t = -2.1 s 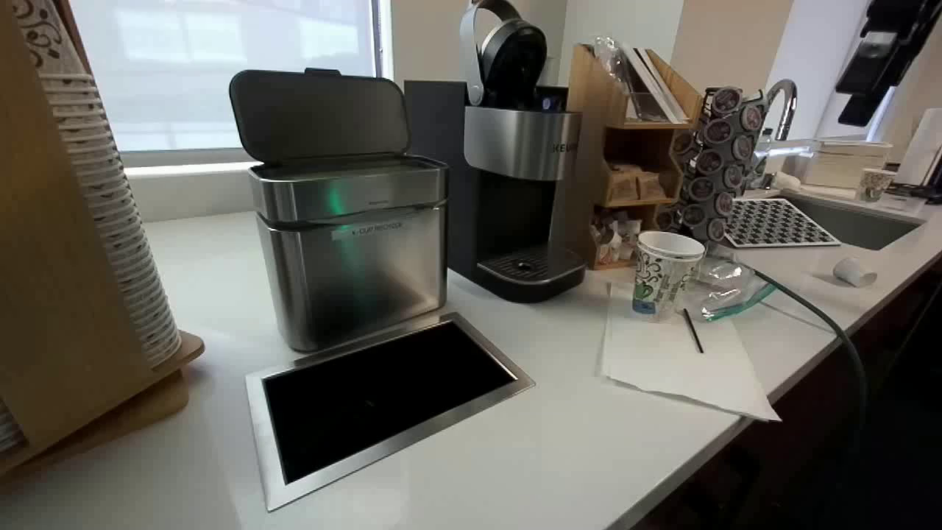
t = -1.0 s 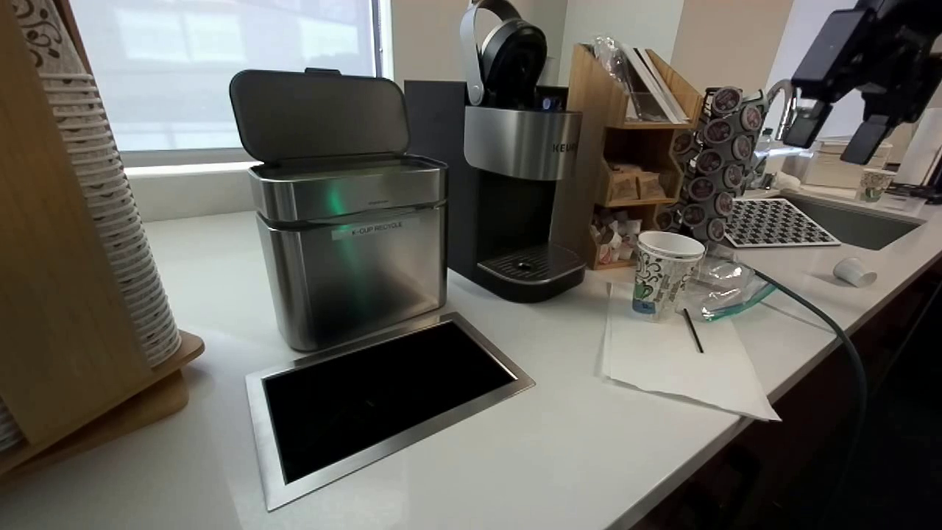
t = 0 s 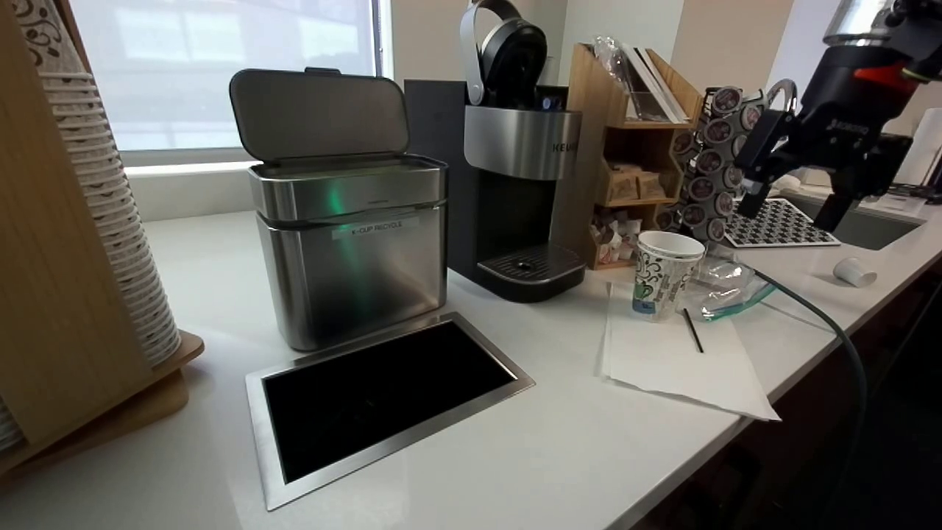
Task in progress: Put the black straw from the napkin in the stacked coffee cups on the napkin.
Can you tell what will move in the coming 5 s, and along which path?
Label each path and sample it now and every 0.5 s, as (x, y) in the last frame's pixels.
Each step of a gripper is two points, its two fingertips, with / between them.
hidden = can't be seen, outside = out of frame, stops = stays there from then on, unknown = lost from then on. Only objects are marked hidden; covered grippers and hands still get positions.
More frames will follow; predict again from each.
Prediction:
gripper: (818, 229)/(748, 219) (802, 300)/(735, 298) (773, 323)/(710, 325) (743, 328)/(691, 330) (728, 329)/(677, 333) (706, 339)/(680, 342) (707, 342)/(678, 344) (709, 342)/(682, 345) (707, 343)/(685, 345) (714, 347)/(688, 349) (724, 351)/(697, 352)

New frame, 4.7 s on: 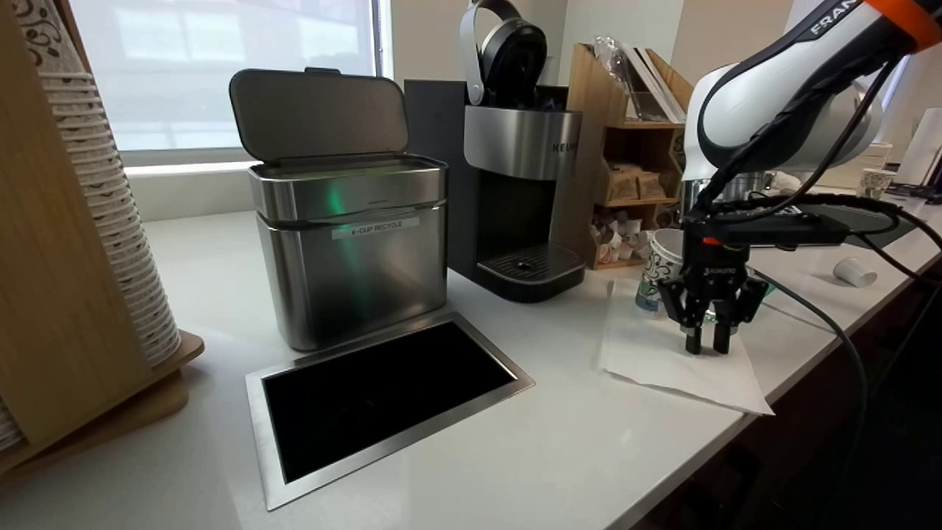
gripper: (719, 351)/(693, 352) (726, 349)/(694, 350) (733, 322)/(676, 322) (756, 324)/(693, 324) (751, 328)/(686, 328) (757, 327)/(690, 323) (747, 313)/(684, 314) (739, 314)/(677, 317) (719, 321)/(666, 322) (700, 327)/(669, 326) (702, 329)/(667, 328)

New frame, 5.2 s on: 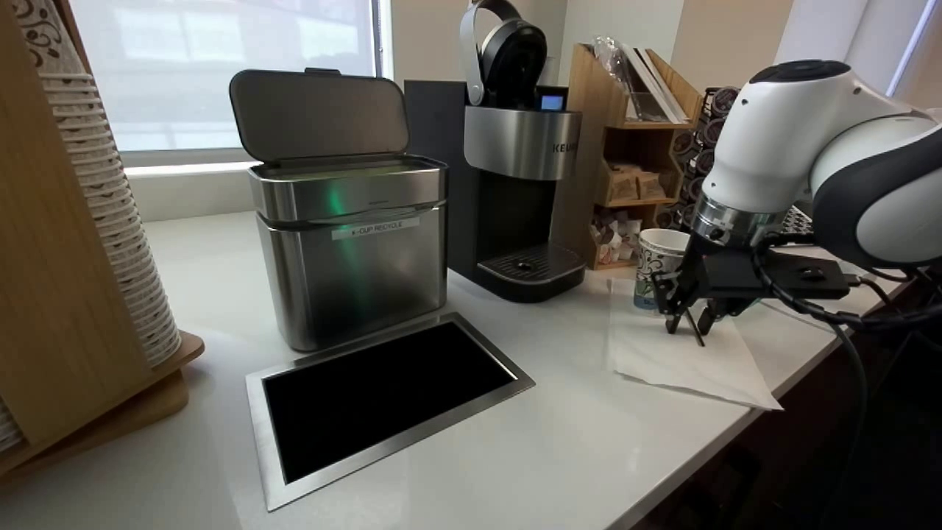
black straw: (695, 325) (688, 323) (683, 321) (680, 325) (681, 323) (691, 306) (712, 293) (753, 278) (795, 264) (816, 242) (790, 213)
gripper: (698, 329)/(669, 328) (695, 329)/(670, 328) (687, 328)/(674, 328) (682, 328)/(679, 328) (683, 327)/(681, 327) (690, 312)/(688, 312) (712, 296)/(709, 295) (767, 280)/(764, 280) (795, 264)/(792, 264) (818, 240)/(815, 241) (789, 206)/(788, 207)

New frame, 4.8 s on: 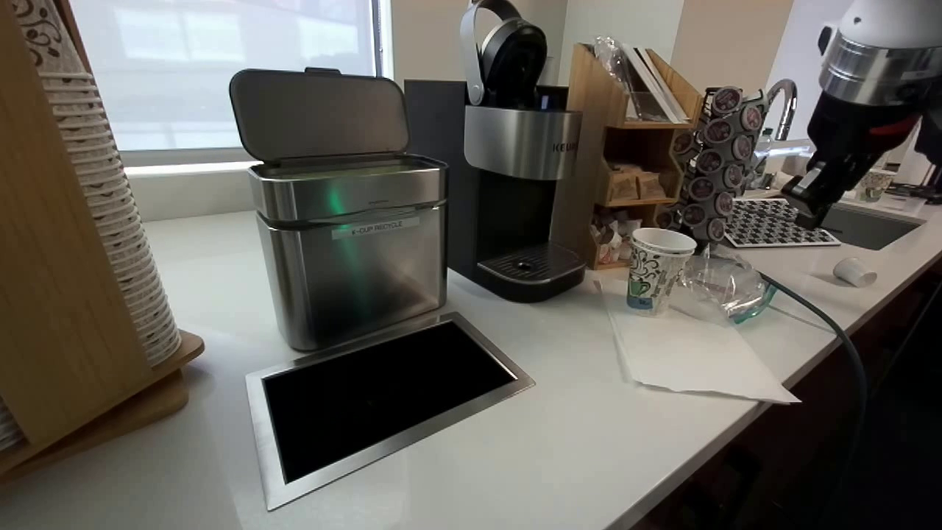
black straw: (808, 225) (764, 195) (751, 199) (743, 200) (737, 199) (756, 182) (753, 158) (727, 152) (713, 156) (703, 172) (696, 187)
gripper: (806, 223)/(804, 224) (761, 192)/(760, 193) (752, 197)/(751, 198) (745, 201)/(745, 202) (742, 203)/(741, 204) (770, 181)/(770, 183) (756, 157)/(756, 158) (724, 149)/(725, 150) (719, 146)/(720, 148) (714, 154)/(716, 155) (708, 165)/(710, 166)

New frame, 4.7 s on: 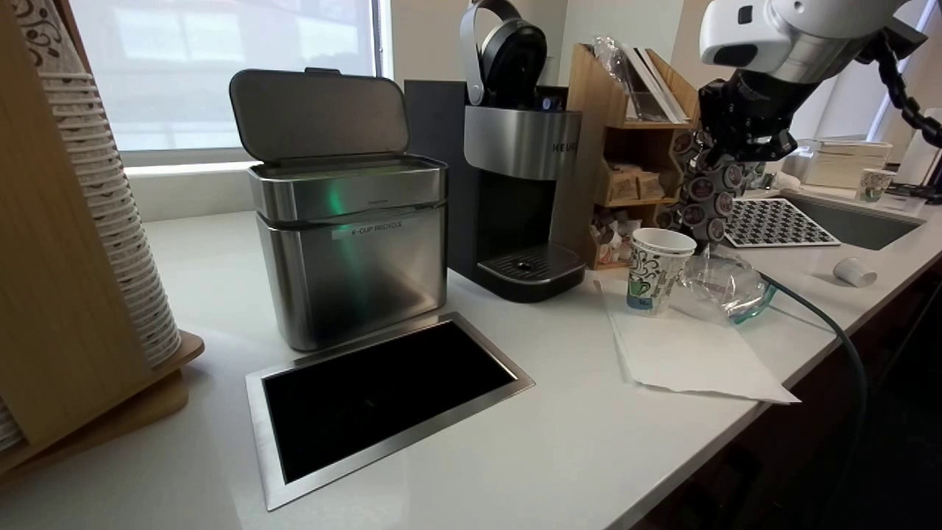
black straw: (699, 178) (694, 192) (689, 205) (684, 220) (672, 242) (670, 246) hidden hidden hidden hidden hidden
gripper: (711, 159)/(712, 160) (707, 168)/(709, 169) (703, 182)/(705, 184) (698, 195)/(701, 196) (691, 206)/(694, 207) (685, 212)/(687, 213) (671, 207)/(697, 217) (657, 189)/(712, 214) (676, 183)/(728, 218) (726, 183)/(772, 224) (766, 185)/(794, 226)

